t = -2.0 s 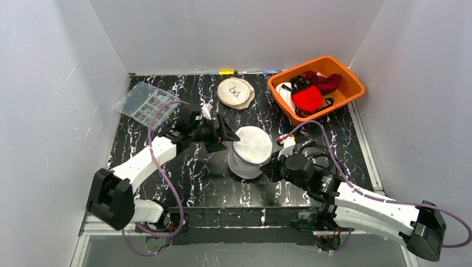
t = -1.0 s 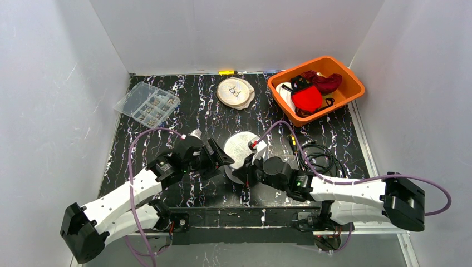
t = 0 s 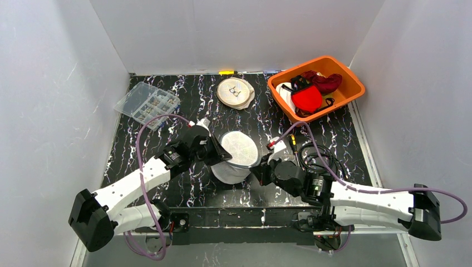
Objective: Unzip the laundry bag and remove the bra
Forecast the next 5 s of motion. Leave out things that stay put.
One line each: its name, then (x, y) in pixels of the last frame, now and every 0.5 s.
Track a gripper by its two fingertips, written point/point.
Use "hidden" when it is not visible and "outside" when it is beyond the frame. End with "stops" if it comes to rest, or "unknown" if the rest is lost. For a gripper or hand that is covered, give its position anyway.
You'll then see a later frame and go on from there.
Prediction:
white mesh laundry bag: (235, 157) (245, 158) (246, 158) (244, 159) (245, 159) (249, 158) (252, 157) (250, 158) (249, 160) stops
robot's left gripper: (230, 156)/(231, 155) (238, 154)/(244, 153) (220, 169)/(232, 162) (224, 170)/(235, 162) (232, 158)/(233, 158) (232, 154)/(233, 154) (235, 150)/(243, 145) (216, 170)/(229, 161) (229, 166)/(241, 155) (237, 158)/(239, 156) (235, 155)/(235, 154)
robot's right gripper: (251, 167)/(251, 167) (257, 170)/(257, 170) (248, 174)/(248, 174) (235, 172)/(235, 172) (239, 170)/(239, 170) (256, 167)/(256, 167) (262, 166)/(262, 166) (249, 170)/(249, 170) (240, 171)/(240, 171) (244, 169)/(244, 169) (254, 169)/(254, 169)

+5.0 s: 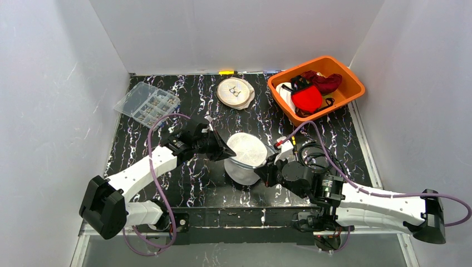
white mesh laundry bag: (246, 159) (246, 158) (244, 157) (243, 157) (241, 157) (233, 159) (214, 164) (223, 163) (230, 161) (231, 161) (236, 161)
robot's left gripper: (234, 154)/(235, 154) (232, 155)/(233, 154) (230, 156)/(231, 155) (230, 158)/(231, 158) (228, 160)/(229, 159) (217, 164)/(226, 159) (172, 151)/(190, 143) (190, 167)/(208, 165) (193, 163)/(210, 160) (185, 165)/(203, 158) (178, 172)/(194, 162)
robot's right gripper: (255, 169)/(255, 169) (259, 170)/(259, 170) (253, 169)/(266, 169) (257, 155)/(270, 161) (247, 155)/(259, 160) (250, 154)/(250, 154) (222, 152)/(222, 152) (244, 161)/(245, 160) (246, 149)/(261, 138) (217, 165)/(231, 151) (211, 160)/(220, 151)

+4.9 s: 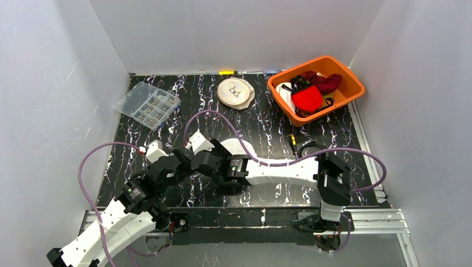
white mesh laundry bag: (235, 162) (238, 161) (235, 161) (235, 161) (235, 161) (235, 161) (235, 157) (243, 154) (253, 154) (251, 155) (246, 156)
robot's left gripper: (178, 172)/(194, 162) (179, 173)/(195, 163) (184, 170)/(200, 161) (206, 146)/(225, 144) (212, 144)/(229, 147) (222, 147)/(227, 148) (220, 143)/(221, 143) (219, 140)/(220, 139) (218, 152)/(219, 151) (217, 154)/(218, 154) (216, 160)/(217, 160)
robot's right gripper: (210, 160)/(220, 150) (219, 153)/(219, 153) (226, 150)/(226, 150) (248, 151)/(248, 151) (248, 153)/(248, 153) (249, 154)/(249, 154) (264, 146)/(264, 146) (276, 134)/(276, 134) (287, 147)/(291, 147) (263, 145)/(277, 140) (234, 153)/(242, 149)

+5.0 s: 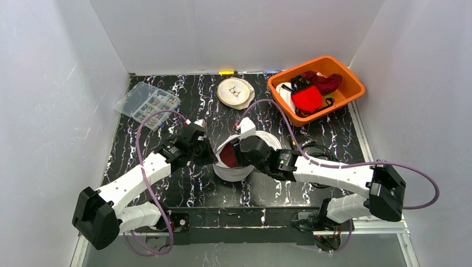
white mesh laundry bag: (246, 156) (249, 160) (247, 161) (245, 161) (243, 161) (243, 160) (244, 160) (246, 159) (247, 159) (244, 161) (245, 166)
robot's left gripper: (217, 160)/(218, 160) (219, 164)/(220, 163) (220, 164)/(221, 164) (222, 167)/(223, 167) (223, 171)/(224, 171) (223, 173)/(224, 173) (223, 172)/(224, 172) (222, 171)/(223, 171) (221, 171)/(222, 171) (219, 172)/(220, 172) (217, 167)/(218, 167)
robot's right gripper: (233, 154)/(241, 149) (239, 178)/(246, 173) (240, 162)/(254, 155) (242, 159)/(256, 157) (245, 165)/(259, 163) (241, 162)/(254, 159) (235, 161)/(248, 157) (237, 162)/(251, 158) (236, 165)/(246, 163) (238, 161)/(238, 161) (243, 162)/(243, 162)

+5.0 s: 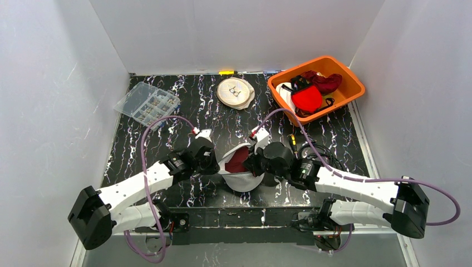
white mesh laundry bag: (246, 167) (248, 164) (251, 162) (256, 162) (254, 161) (253, 162) (255, 163) (257, 163) stops
dark red bra: (238, 162) (241, 159) (245, 158) (248, 161) (245, 158) (243, 160) (245, 162) (247, 163) stops
robot's left gripper: (218, 167)/(219, 167) (221, 163)/(222, 163) (217, 163)/(232, 162) (236, 171)/(240, 171) (230, 169)/(231, 169) (225, 168)/(226, 168) (228, 169)/(229, 169) (231, 168)/(232, 169) (233, 168)/(234, 169) stops
robot's right gripper: (243, 162)/(243, 162) (244, 150)/(244, 150) (253, 162)/(253, 162) (252, 161)/(252, 161) (250, 151)/(250, 151) (249, 160)/(261, 156) (240, 159)/(253, 155) (248, 159)/(265, 156) (250, 160)/(269, 158) (252, 165)/(270, 163) (258, 161)/(262, 161)

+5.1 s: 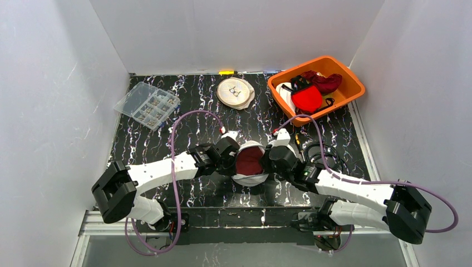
white mesh laundry bag: (259, 163) (252, 167) (252, 164) (256, 160) (257, 160) (257, 172) stops
dark red bra: (250, 162) (248, 162) (247, 156) (249, 153) (250, 154) (249, 167) (248, 171) (248, 172) (249, 168) (249, 162) (249, 161)
robot's left gripper: (235, 170)/(236, 171) (235, 162)/(236, 162) (231, 149)/(232, 149) (232, 153)/(233, 153) (228, 155)/(233, 155) (212, 142)/(229, 144) (238, 142)/(248, 158) (247, 158)/(249, 161) (247, 154)/(247, 155) stops
robot's right gripper: (260, 160)/(261, 160) (257, 164)/(258, 164) (255, 164)/(255, 163) (259, 147)/(260, 146) (260, 146)/(260, 145) (261, 160)/(261, 160) (259, 163)/(259, 162) (258, 164)/(258, 163) (257, 159)/(272, 148) (254, 162)/(267, 145) (245, 162)/(255, 145)

